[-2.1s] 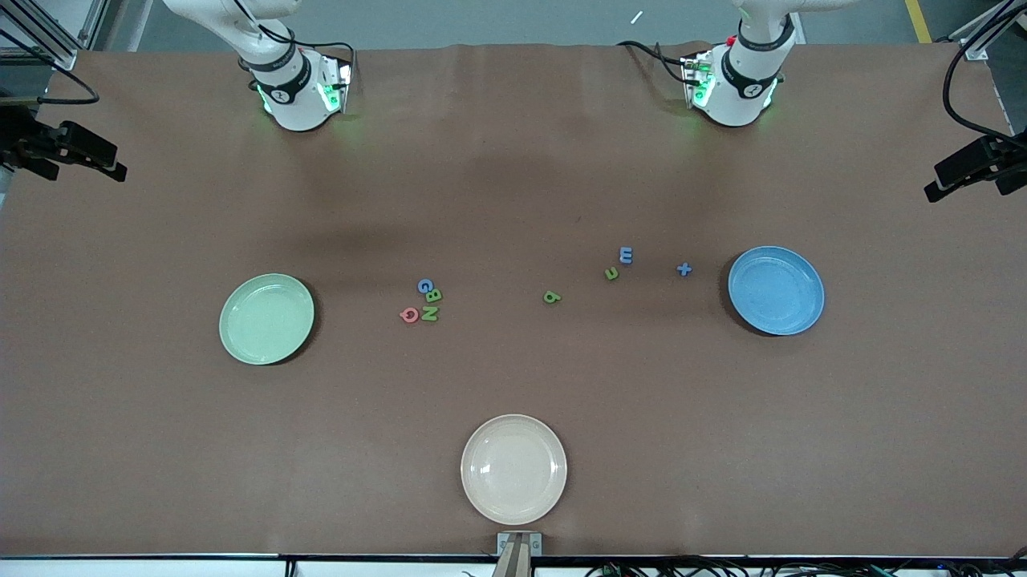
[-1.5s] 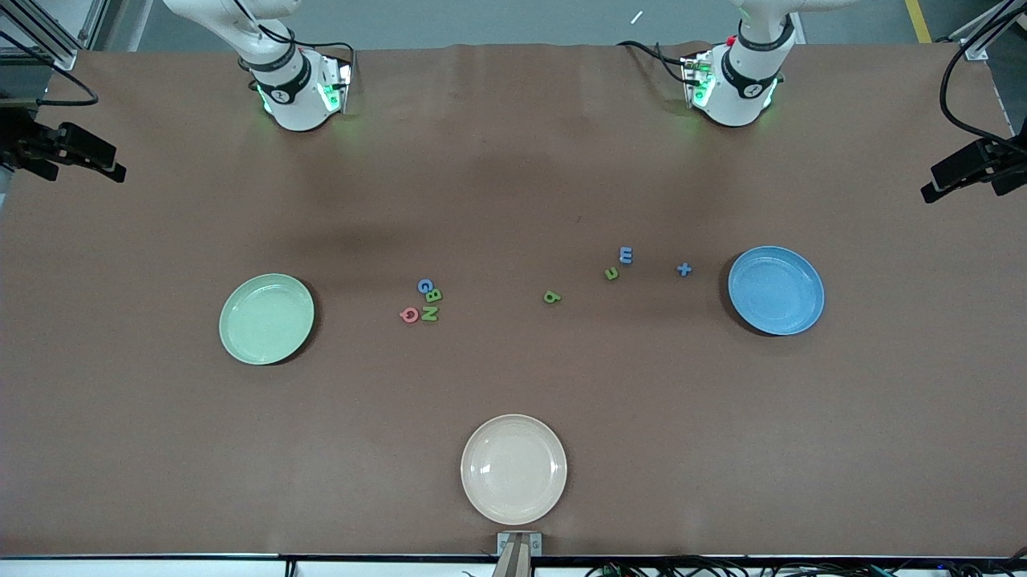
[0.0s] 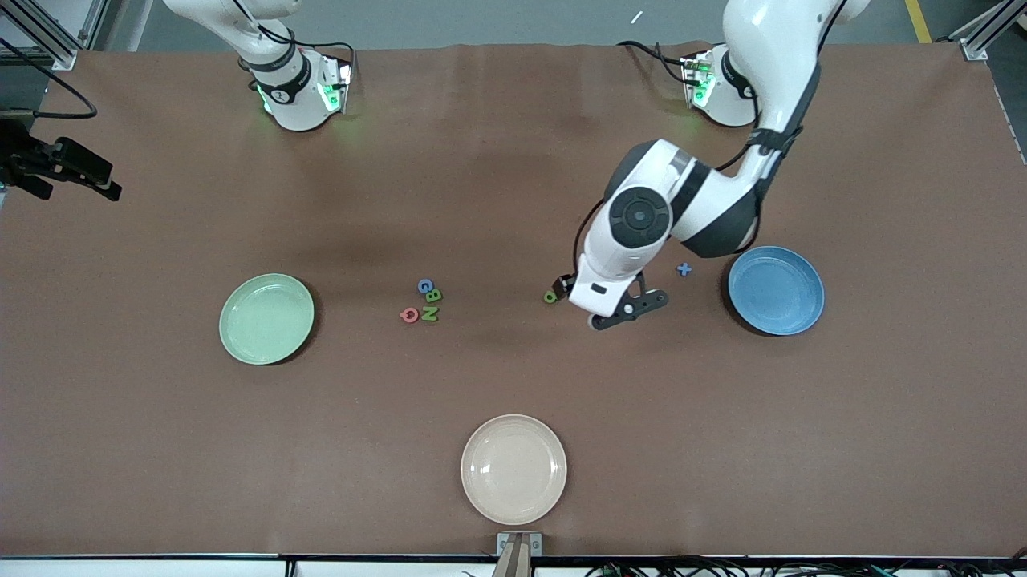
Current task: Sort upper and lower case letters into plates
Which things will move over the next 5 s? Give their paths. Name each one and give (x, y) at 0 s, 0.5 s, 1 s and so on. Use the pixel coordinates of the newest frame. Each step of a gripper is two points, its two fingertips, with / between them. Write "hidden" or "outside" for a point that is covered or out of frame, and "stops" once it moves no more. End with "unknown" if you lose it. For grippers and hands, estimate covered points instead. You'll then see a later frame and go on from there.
robot's left gripper: (568, 293)/(612, 276) (537, 303)/(576, 289) (532, 306)/(570, 298) (538, 305)/(572, 302) (535, 299)/(564, 297) (536, 299)/(562, 297) (538, 298)/(555, 297) (542, 297)/(558, 296) (591, 294)/(609, 291) (678, 285)/(697, 284) (736, 270)/(754, 270)
robot's right gripper: (55, 195)/(118, 196) (57, 201)/(120, 201) (54, 201)/(117, 202) (52, 210)/(114, 213) (78, 257)/(133, 263) (122, 256)/(159, 287) (210, 282)/(230, 320) (313, 290)/(325, 330) (361, 307)/(375, 344) (378, 312)/(393, 348) (399, 305)/(413, 339)

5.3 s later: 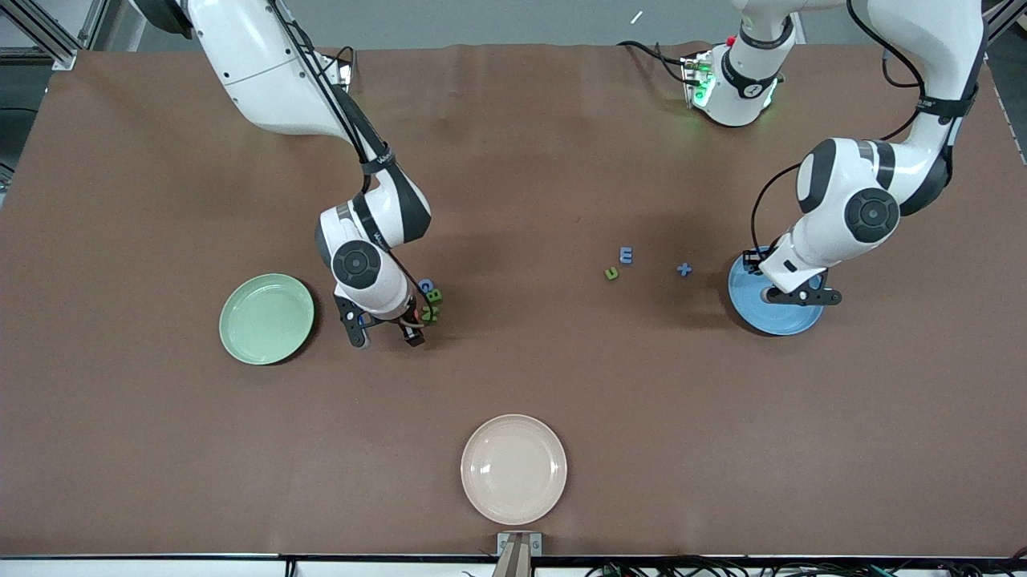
robot's left gripper: (751, 271)/(768, 271) (767, 275)/(784, 276) (759, 279)/(776, 281) (757, 275)/(773, 276) (751, 281)/(781, 283) (697, 284)/(740, 280) (665, 288)/(701, 272) (660, 282)/(693, 265) (664, 275)/(689, 263) stops
robot's right gripper: (405, 303)/(419, 335) (405, 303)/(418, 333) (409, 313)/(416, 328) (379, 315)/(384, 329) (275, 301)/(283, 315) (254, 298)/(261, 311) (263, 301)/(270, 313) (263, 293)/(271, 305) (244, 290)/(263, 326) (319, 293)/(334, 332) (355, 286)/(375, 322)

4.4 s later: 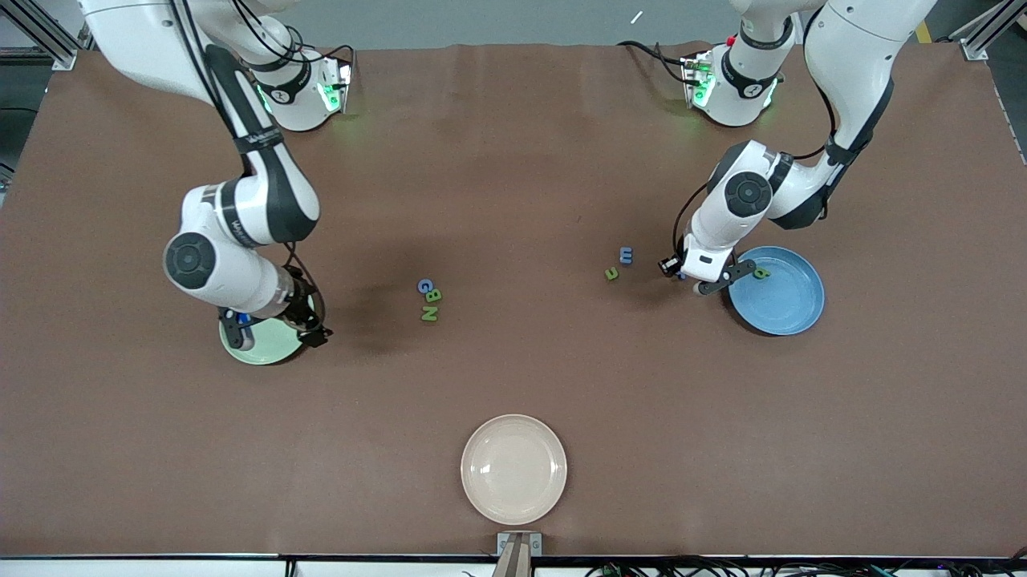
robot's left gripper: (669, 274)/(683, 267) (669, 275)/(684, 268) (672, 282)/(687, 275) (669, 284)/(684, 277) (671, 283)/(684, 277) (672, 283)/(682, 279) (689, 292)/(700, 288) (740, 301)/(752, 297) (780, 292)/(793, 290) (785, 284)/(797, 283) (781, 281)/(793, 281)
robot's right gripper: (311, 294)/(326, 333) (351, 286)/(371, 323) (378, 284)/(404, 316) (385, 301)/(423, 317) (399, 303)/(439, 309) (405, 301)/(442, 306) (412, 306)/(448, 309) (415, 310)/(441, 312) (415, 315)/(430, 317) (369, 324)/(383, 329) (291, 311)/(306, 317)

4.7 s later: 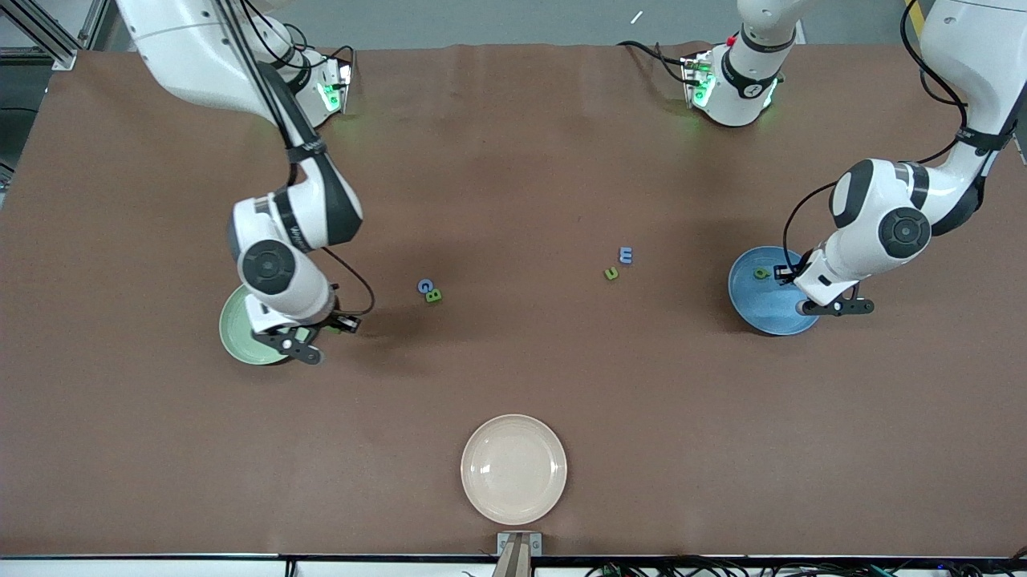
robot's left gripper: (783, 282)/(795, 282) (781, 281)/(793, 281) (769, 285)/(800, 285) (716, 283)/(758, 281) (654, 267)/(695, 263) (605, 253)/(645, 249) (600, 258)/(637, 255) (605, 260)/(634, 258) (612, 260)/(628, 259) (619, 264)/(631, 263) (657, 287)/(670, 286)
robot's right gripper: (328, 320)/(343, 326) (276, 310)/(290, 316) (264, 310)/(277, 317) (282, 308)/(294, 315) (286, 308)/(298, 315) (269, 300)/(301, 319) (286, 293)/(324, 312) (342, 302)/(386, 309) (390, 307)/(432, 305) (419, 296)/(457, 289) (419, 292)/(455, 285)

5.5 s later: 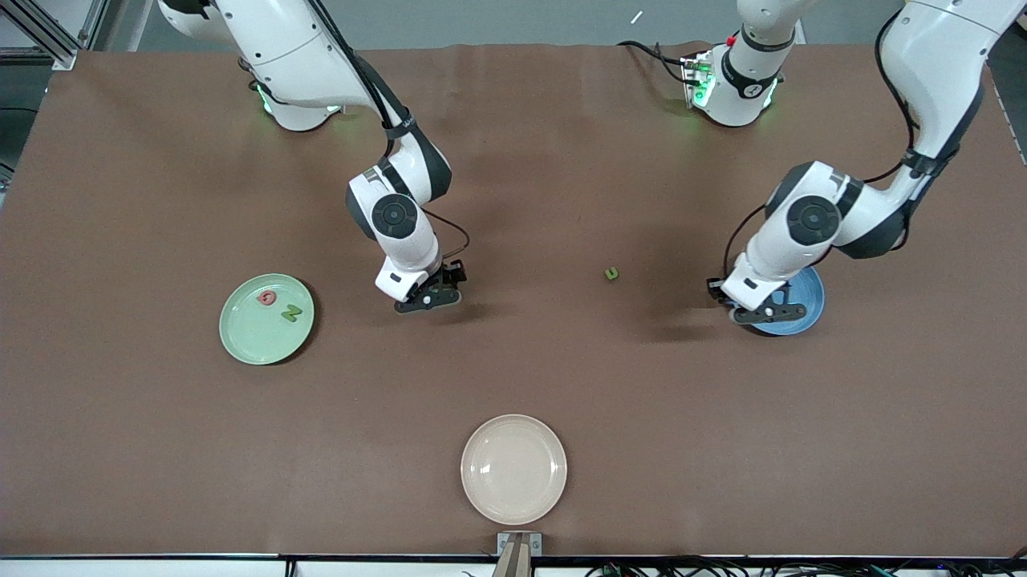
robot's left gripper: (723, 300)/(736, 299) (753, 301)/(767, 300) (755, 305)/(768, 304) (757, 309)/(770, 309) (746, 306)/(784, 307) (703, 292)/(747, 285) (630, 273)/(669, 255) (593, 280)/(627, 260) (595, 282)/(623, 266) (599, 282)/(619, 272) (603, 282)/(614, 276)
robot's right gripper: (420, 293)/(455, 285) (421, 298)/(453, 291) (422, 300)/(452, 293) (426, 301)/(449, 295) (429, 300)/(444, 297) (367, 316)/(383, 315) (266, 321)/(282, 321) (248, 311)/(263, 312) (265, 299)/(279, 301) (281, 292)/(295, 295) (279, 292)/(293, 295)

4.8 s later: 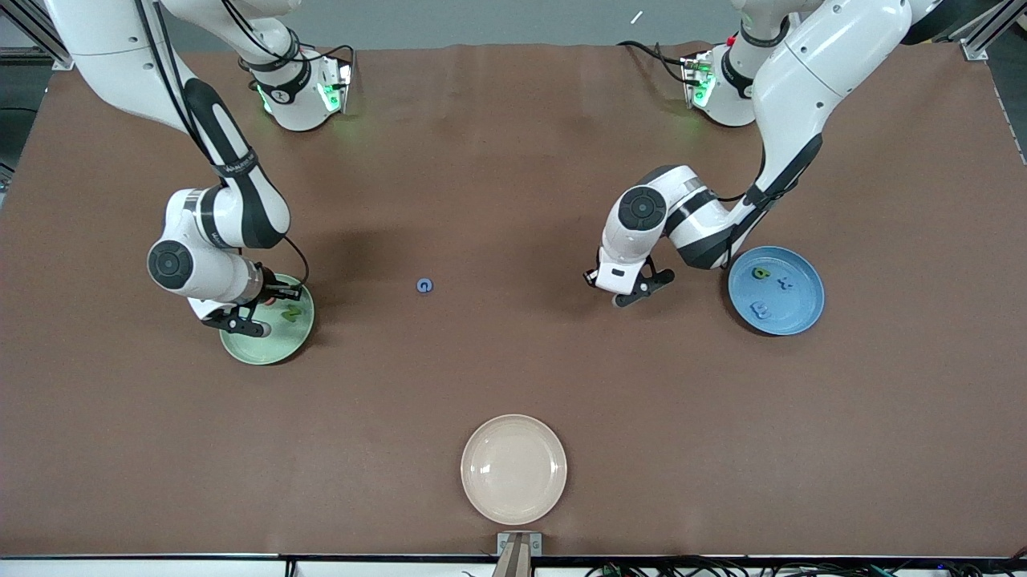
robot's left gripper: (601, 283)/(617, 274) (610, 288)/(619, 282) (656, 309)/(667, 304) (737, 309)/(748, 305) (766, 302)/(777, 298) (775, 305)/(787, 302) (778, 308)/(789, 306) (776, 309)/(794, 306) (775, 314)/(816, 308) (776, 315)/(818, 308) (767, 312)/(807, 307)
robot's right gripper: (284, 292)/(298, 295) (277, 292)/(291, 295) (267, 292)/(293, 298) (239, 287)/(276, 304) (268, 276)/(290, 312) (286, 275)/(307, 313) (357, 269)/(371, 309) (391, 269)/(402, 307) (403, 274)/(412, 311) (409, 278)/(416, 309) (418, 279)/(424, 304)

